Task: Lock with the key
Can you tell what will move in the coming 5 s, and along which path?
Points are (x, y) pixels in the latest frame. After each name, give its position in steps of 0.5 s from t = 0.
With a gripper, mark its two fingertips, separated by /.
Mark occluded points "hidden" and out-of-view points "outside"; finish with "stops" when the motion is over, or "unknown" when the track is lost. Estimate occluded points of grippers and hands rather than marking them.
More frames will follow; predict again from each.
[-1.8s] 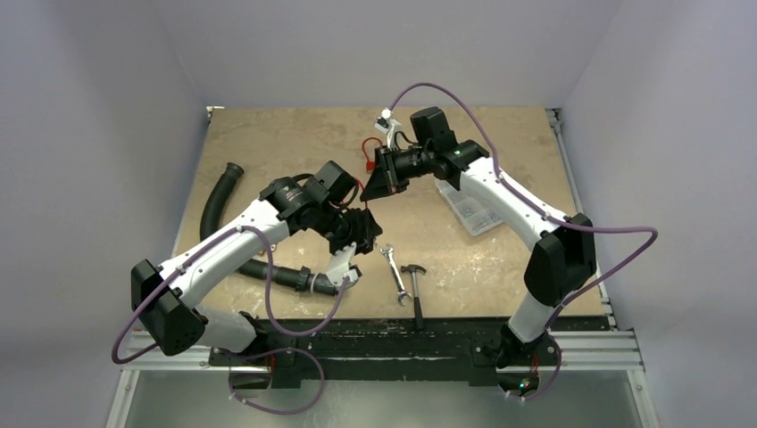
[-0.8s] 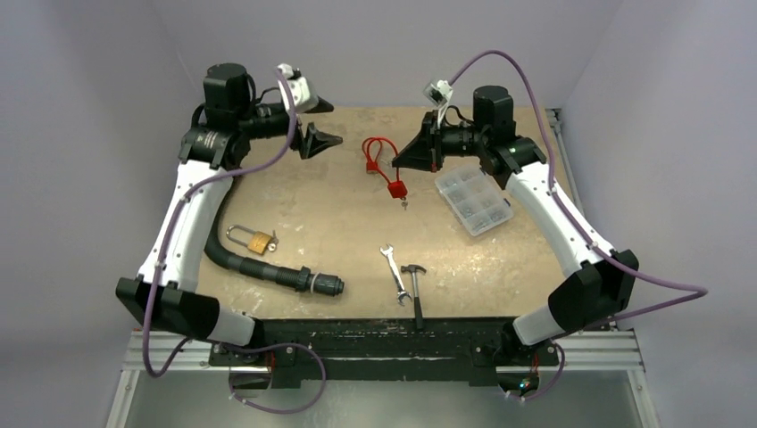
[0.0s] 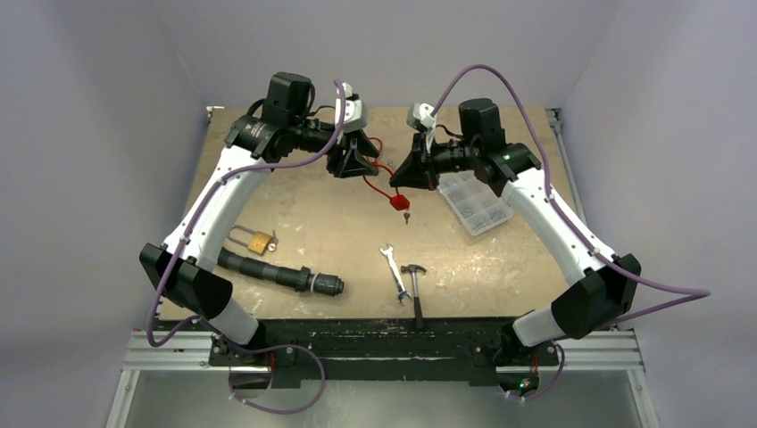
red cable padlock: (388, 189) (389, 190) (387, 190) (386, 189) (385, 184) (391, 160) (405, 116) (414, 90) (414, 92) (414, 93) (419, 86)
small dark keys: (407, 218) (407, 215) (403, 219) (401, 217) (400, 213) (400, 194) (401, 156) (401, 142) (400, 142) (399, 143) (404, 133)
robot's left gripper: (378, 154)/(379, 170) (376, 169)/(376, 172) (375, 169)/(375, 171) (376, 168)/(376, 171) (377, 168)/(376, 171) (330, 101)/(346, 118) (389, 130)/(391, 142) (396, 134)/(397, 144) (402, 131)/(402, 141) (403, 131)/(403, 132) (403, 133)/(403, 134)
robot's right gripper: (391, 181)/(391, 179) (391, 184)/(391, 182) (398, 216)/(402, 190) (397, 215)/(400, 199) (393, 206)/(395, 200) (399, 162)/(402, 160) (400, 113)/(401, 111) stops

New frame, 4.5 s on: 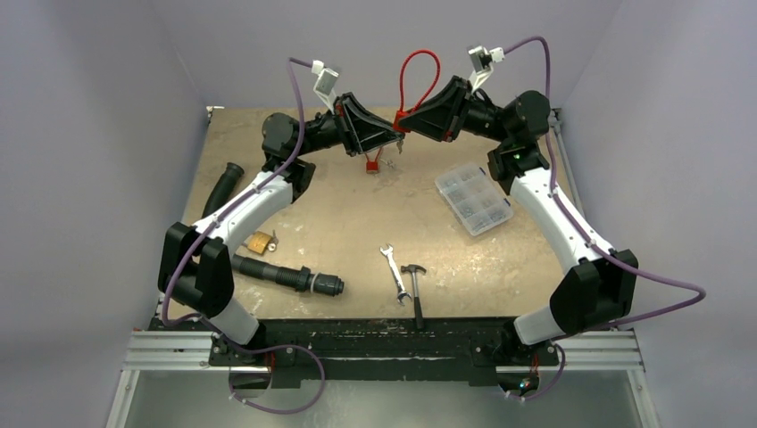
red cable padlock: (414, 93) (420, 85) (426, 77) (421, 80) (419, 83) (418, 84) (421, 81) (427, 74) (425, 87) (407, 129) (382, 177)
small dark keys: (400, 144) (404, 133) (408, 121) (401, 130) (401, 131) (402, 130) (403, 138) (404, 151) (400, 165) (377, 163) (347, 150)
robot's left gripper: (403, 131)/(403, 132) (403, 134)/(403, 135) (395, 134)/(405, 156) (395, 125)/(412, 154) (402, 131)/(410, 144) (406, 136)/(407, 138) (399, 138)/(400, 139) (391, 138)/(393, 140) (399, 163)/(400, 164) (375, 166)/(376, 167) (344, 151)/(345, 152)
robot's right gripper: (399, 119)/(399, 116) (400, 117)/(400, 113) (408, 102)/(410, 99) (404, 104)/(407, 101) (401, 106)/(404, 103) (401, 108)/(404, 105) (402, 111)/(406, 108) (407, 100)/(410, 98) (410, 100)/(413, 98) (404, 146)/(408, 145) (371, 200)/(375, 200)

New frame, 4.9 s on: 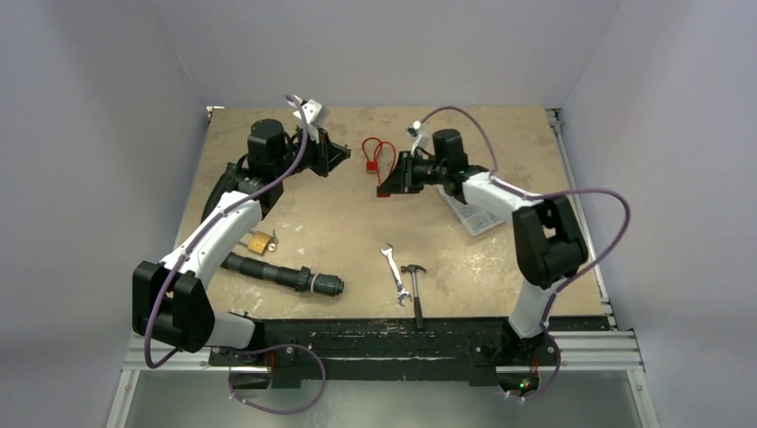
red cable padlock: (384, 173) (371, 196) stops
small dark keys: (349, 150) (340, 149) (338, 149) (344, 150) (359, 163) (393, 200) (396, 209) stops
robot's left gripper: (348, 152)/(349, 153) (339, 151)/(341, 152) (338, 151)/(340, 152) (343, 152)/(344, 152) (362, 166)/(363, 167) (395, 200)/(396, 201) (394, 206)/(397, 210) (365, 183)/(377, 204) (251, 189)/(258, 216) (259, 218)/(248, 247) (267, 232)/(256, 254)
robot's right gripper: (379, 190)/(382, 190) (366, 209)/(370, 210) (359, 206)/(369, 211) (357, 199)/(378, 208) (394, 169)/(414, 174) (421, 166)/(443, 172) stops

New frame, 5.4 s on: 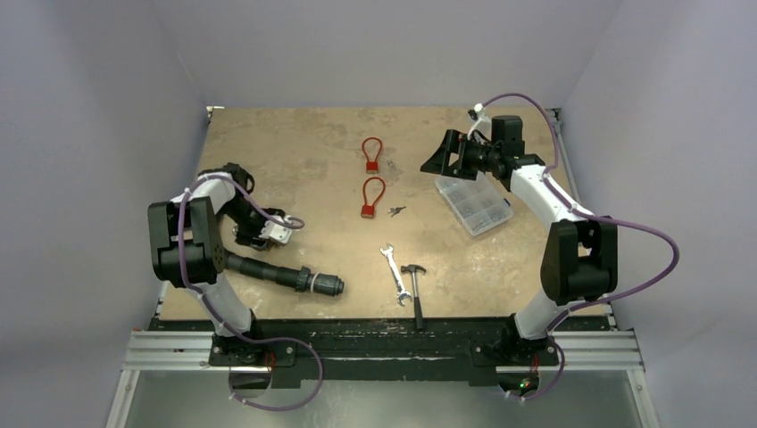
robot's left gripper: (273, 232)/(263, 249) (313, 199)/(303, 218) (361, 183)/(351, 203) (379, 178)/(369, 199) (381, 173)/(372, 194) (354, 133)/(359, 169) (345, 121)/(355, 145) (373, 142)/(375, 157) (376, 151)/(377, 158) (380, 157)/(380, 160) (382, 161)/(382, 163)
robot's right gripper: (422, 168)/(443, 172) (413, 171)/(430, 175) (377, 189)/(390, 190) (369, 188)/(378, 188) (374, 186)/(376, 186) (395, 171)/(397, 171) (401, 163)/(401, 160) (404, 171)/(404, 167) stops

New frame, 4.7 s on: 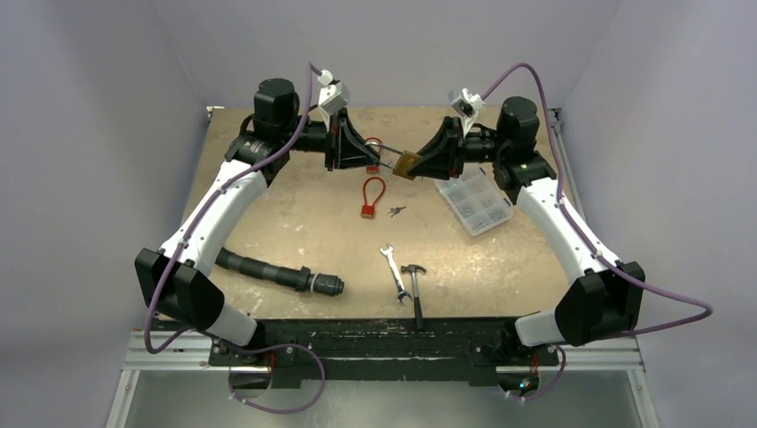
brass padlock: (397, 161) (397, 162) (395, 159) (395, 154) (399, 161) (399, 170) (396, 173) (396, 173) (396, 174) (393, 171) (375, 164)
robot's left gripper: (382, 159)/(382, 162) (384, 162)/(384, 164) (385, 163)/(385, 165) (387, 158)/(387, 161) (386, 160)/(386, 162) (384, 170)/(384, 172) (380, 174)/(381, 176) (381, 172)/(381, 175) (381, 173)/(382, 175) (376, 169)/(377, 171) (364, 156)/(364, 158)
robot's right gripper: (406, 168)/(405, 162) (402, 168)/(403, 162) (401, 167)/(401, 161) (398, 159)/(398, 153) (402, 163)/(402, 157) (413, 172)/(414, 149) (424, 183)/(424, 169) (423, 193)/(422, 181) (419, 186)/(419, 184) (418, 186)/(418, 185) (427, 198)/(427, 197)

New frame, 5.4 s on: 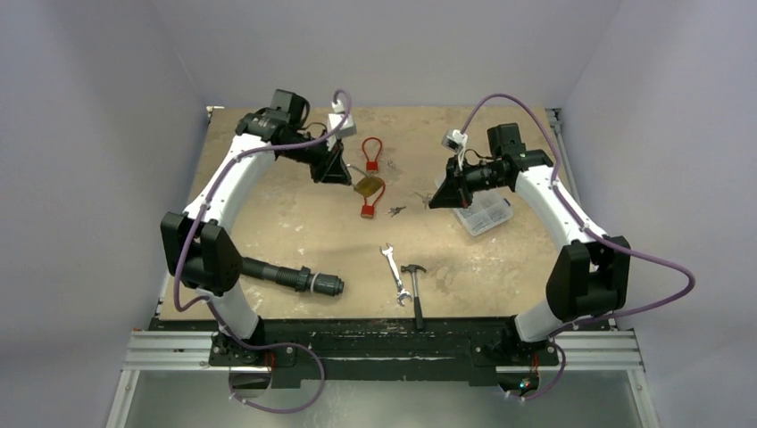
brass padlock: (364, 182) (360, 238) (361, 255) (363, 258) (365, 251) (367, 245) stops
small silver keys: (423, 199) (423, 200) (423, 200) (423, 202) (424, 203) (423, 206) (415, 210) (393, 218) (388, 227) stops
robot's left gripper: (352, 180)/(353, 182) (350, 235)/(349, 237) (355, 252)/(355, 253) (358, 248)/(357, 250) (361, 241)/(360, 243) (365, 218)/(362, 230) (358, 203)/(355, 221) (344, 176)/(353, 197) (340, 172)/(352, 193) (335, 170)/(351, 194) (304, 158)/(327, 174)
robot's right gripper: (430, 204)/(430, 203) (429, 205)/(430, 204) (429, 205)/(429, 204) (429, 208)/(430, 207) (430, 209)/(430, 208) (430, 209)/(430, 209) (419, 217)/(420, 216) (396, 227)/(396, 227) (394, 231)/(395, 230) (395, 237)/(398, 232) (392, 226)/(405, 204)

